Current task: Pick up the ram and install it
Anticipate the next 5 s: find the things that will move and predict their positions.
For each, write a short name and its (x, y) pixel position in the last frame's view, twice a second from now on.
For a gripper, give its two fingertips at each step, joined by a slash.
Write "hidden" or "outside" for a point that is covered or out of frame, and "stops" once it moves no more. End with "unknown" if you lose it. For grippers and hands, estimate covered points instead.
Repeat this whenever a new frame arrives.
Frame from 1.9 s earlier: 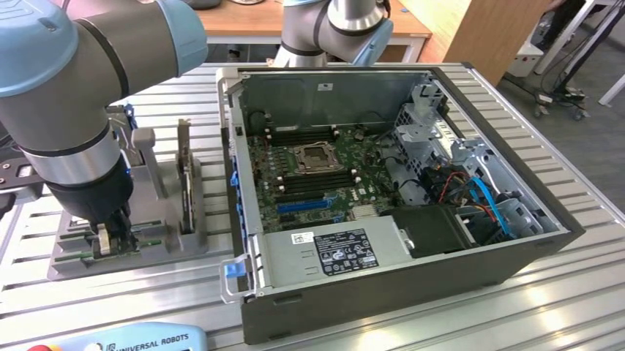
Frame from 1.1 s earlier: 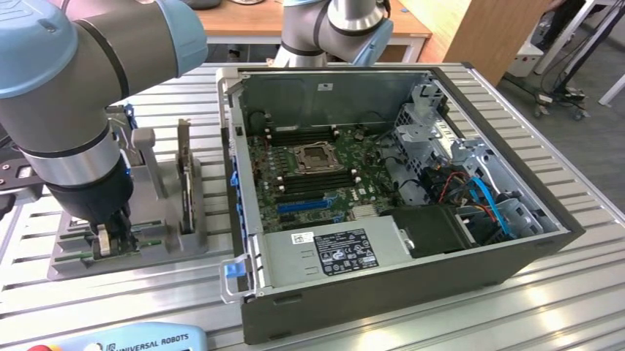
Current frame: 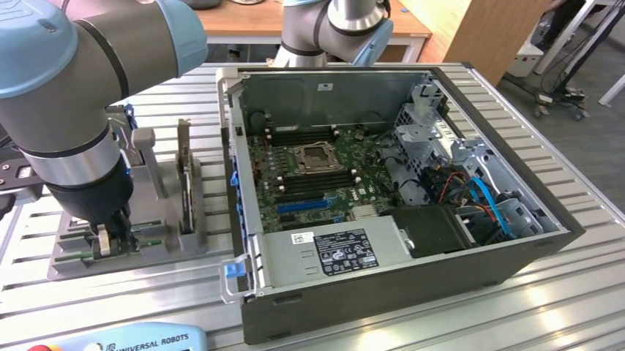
green RAM stick: (108, 253) (108, 253) (108, 252) (108, 252) (108, 251) (108, 250) (108, 249) (108, 247) (106, 245) (105, 242) (103, 238)
gripper: (127, 248)/(127, 250) (127, 248)/(127, 249) (127, 247)/(127, 248) (127, 246)/(127, 248) (127, 246)/(127, 247) (127, 244)/(127, 246) (127, 243)/(127, 244) (127, 241)/(127, 243) (126, 239)/(126, 241) (125, 236)/(125, 238) (123, 233)/(123, 234)

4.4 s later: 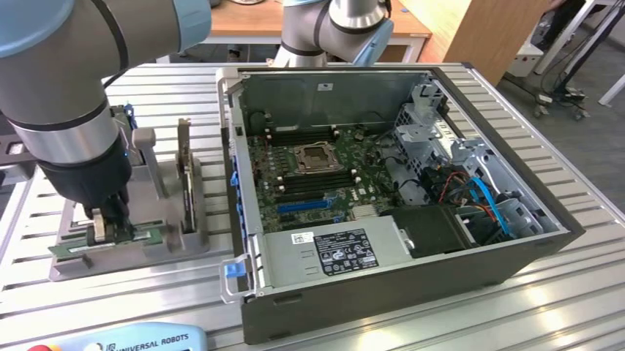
green RAM stick: (106, 243) (103, 239) (101, 235) (98, 232) (96, 228) (92, 223) (88, 216) (83, 209) (78, 202) (71, 194) (65, 186)
gripper: (125, 237)/(125, 238) (124, 234)/(124, 235) (122, 230)/(122, 231) (120, 226)/(120, 227) (118, 221)/(117, 223) (115, 216)/(114, 217) (111, 210)/(111, 211) (108, 203)/(107, 205) (104, 196)/(103, 198) (100, 188)/(99, 190) (95, 180)/(95, 182)

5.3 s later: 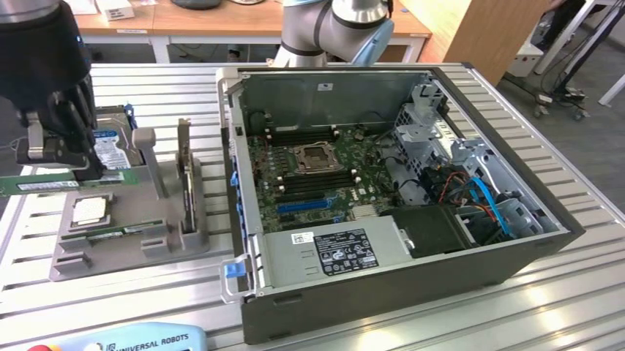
green RAM stick: (61, 181) (54, 172) (47, 164) (41, 157) (40, 156) (43, 156) (50, 155) (58, 155) (66, 154) (78, 153) (91, 152)
gripper: (92, 175)/(92, 177) (88, 166)/(87, 168) (83, 157)/(82, 159) (79, 150)/(78, 152) (77, 148)/(77, 149) (77, 148)/(77, 149) (81, 148)/(80, 149) (88, 147)/(88, 149) (98, 146)/(97, 148) (109, 146)/(108, 147) (120, 145)/(120, 146)

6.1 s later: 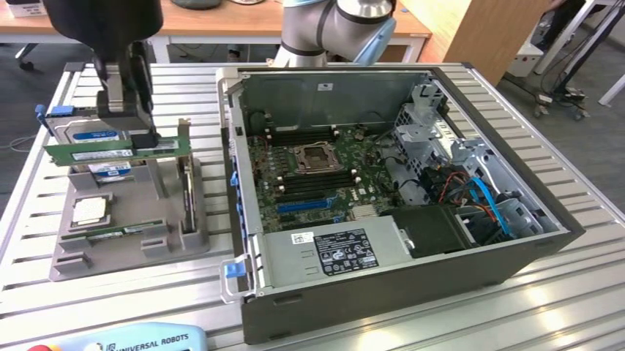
green RAM stick: (118, 150) (131, 149) (145, 148) (166, 147) (188, 145) (210, 143) (222, 142) (235, 141) (249, 140) (264, 139) (278, 138)
gripper: (147, 143)/(146, 144) (158, 142)/(158, 143) (171, 141)/(171, 142) (184, 140)/(184, 141) (196, 139)/(196, 140) (228, 136)/(228, 137) (243, 135)/(244, 136) (256, 134)/(256, 135) (269, 133)/(270, 134) (283, 132)/(283, 134) (297, 132)/(297, 133)

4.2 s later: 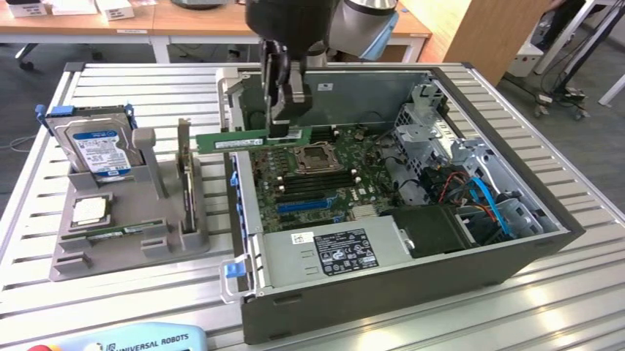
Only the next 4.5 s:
green RAM stick: (255, 139) (269, 138) (283, 138) (297, 136) (309, 135) (320, 135) (330, 134) (338, 133) stops
gripper: (275, 133)/(275, 134) (288, 132)/(289, 133) (302, 131)/(303, 132) (315, 130)/(316, 132) (327, 130)/(328, 131) (338, 129)/(338, 130) (349, 129)/(349, 130) (357, 128)/(357, 129) (357, 128)/(357, 129) (354, 123)/(355, 124)

